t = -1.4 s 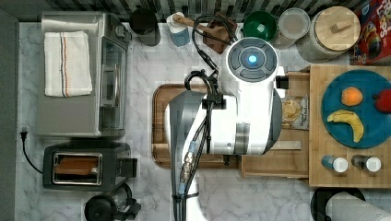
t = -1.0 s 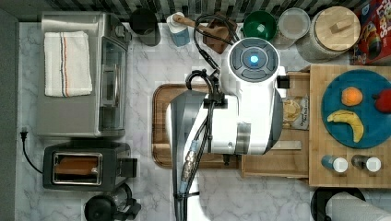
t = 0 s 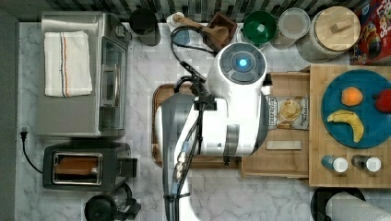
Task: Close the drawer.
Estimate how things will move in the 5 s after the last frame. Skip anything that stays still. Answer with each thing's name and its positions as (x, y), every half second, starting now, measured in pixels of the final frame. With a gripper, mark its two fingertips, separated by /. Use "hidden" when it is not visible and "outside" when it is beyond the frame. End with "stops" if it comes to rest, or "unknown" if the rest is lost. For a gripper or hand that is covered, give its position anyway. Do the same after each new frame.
wooden drawer with black handle: (275, 124) (275, 124) (275, 124) (275, 124) (275, 124) (275, 124) (282, 124) (290, 124) (308, 124) (330, 125) (338, 125)
gripper: (230, 111)/(204, 93) (207, 103)/(186, 96) (186, 103)/(179, 102) (183, 116)/(178, 115) (196, 125)/(191, 125) (215, 122)/(210, 122) (232, 121)/(228, 121) (239, 119)/(235, 120) (255, 113)/(250, 114) (287, 119)/(282, 119) (292, 118)/(288, 119)

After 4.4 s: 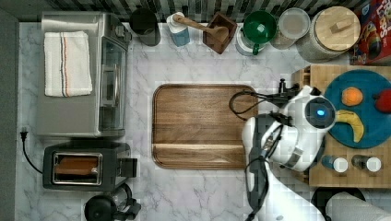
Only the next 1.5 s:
wooden drawer with black handle: (328, 125) (336, 125) stops
gripper: (281, 118)/(276, 119) (293, 118)/(288, 119) stops

